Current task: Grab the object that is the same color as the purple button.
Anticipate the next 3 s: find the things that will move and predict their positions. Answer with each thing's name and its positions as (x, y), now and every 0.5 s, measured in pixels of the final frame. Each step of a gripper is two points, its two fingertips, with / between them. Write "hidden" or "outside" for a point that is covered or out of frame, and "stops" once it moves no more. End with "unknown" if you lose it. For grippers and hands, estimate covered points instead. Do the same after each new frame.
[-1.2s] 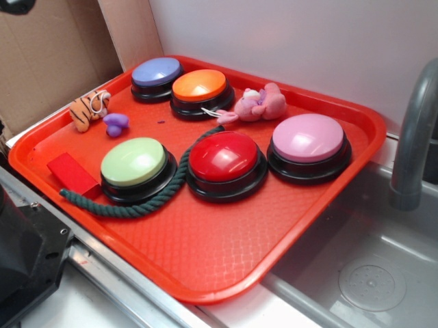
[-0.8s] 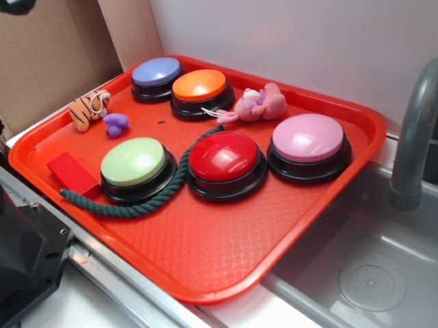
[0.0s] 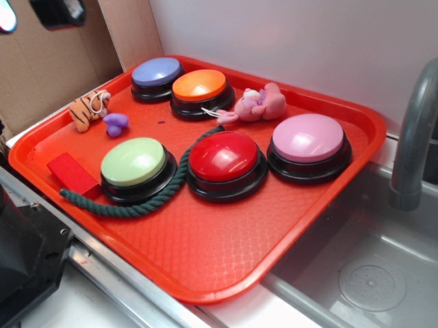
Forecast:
small purple toy: (116, 124) (116, 124) (116, 124) (116, 124) (116, 124) (111, 112) (102, 65)
robot's right gripper: (19, 38)/(74, 31) (55, 71)/(108, 58) (81, 102)/(128, 91) (94, 124)/(138, 115) (101, 133)/(144, 123) (99, 118)/(132, 110) (102, 67)/(135, 65)

